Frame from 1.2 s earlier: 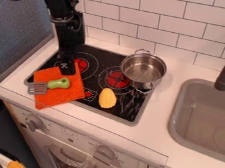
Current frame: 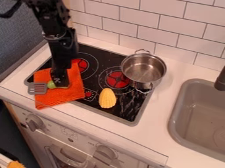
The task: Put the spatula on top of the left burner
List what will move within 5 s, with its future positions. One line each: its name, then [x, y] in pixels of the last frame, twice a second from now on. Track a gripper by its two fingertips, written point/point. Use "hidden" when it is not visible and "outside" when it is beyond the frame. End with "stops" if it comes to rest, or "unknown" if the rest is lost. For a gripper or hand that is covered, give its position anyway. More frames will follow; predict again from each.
green-handled spatula: [49, 86] [49, 86] [49, 85] [50, 85] [56, 70] [64, 53] [73, 44] [78, 48] [80, 50] stops
black robot gripper: [62, 86]/[63, 72] [62, 92]/[63, 78] [63, 90]/[63, 79] [63, 88]/[64, 80] [68, 74]/[69, 67] [74, 57]/[76, 50] [81, 48]/[83, 42] [85, 54]/[88, 45] [86, 54]/[89, 42] [85, 42]/[88, 30] [84, 34]/[87, 22]

